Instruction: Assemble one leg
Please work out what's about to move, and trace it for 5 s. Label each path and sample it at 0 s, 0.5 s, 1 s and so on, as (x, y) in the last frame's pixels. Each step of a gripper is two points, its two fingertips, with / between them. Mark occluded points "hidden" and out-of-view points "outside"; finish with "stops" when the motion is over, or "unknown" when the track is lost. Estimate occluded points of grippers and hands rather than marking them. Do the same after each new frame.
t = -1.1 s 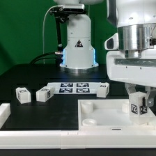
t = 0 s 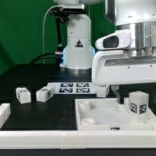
gripper: (124, 103)/(154, 101) (125, 103)/(153, 100) (133, 102)/(145, 101) (133, 101)/(147, 102) (133, 101)/(144, 104) (134, 99)/(143, 104) (131, 99)/(154, 105) (125, 101)/outside (127, 100)/(155, 100) (134, 100)/(148, 100) (135, 99)/(150, 100)

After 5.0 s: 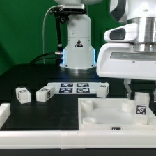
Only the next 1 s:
white table leg with tags: (141, 108) (130, 108) (128, 108)
white square tabletop: (116, 115) (106, 112) (104, 113)
gripper: (135, 99)/(150, 100) (126, 98)/(139, 101) (120, 98)/(135, 101)

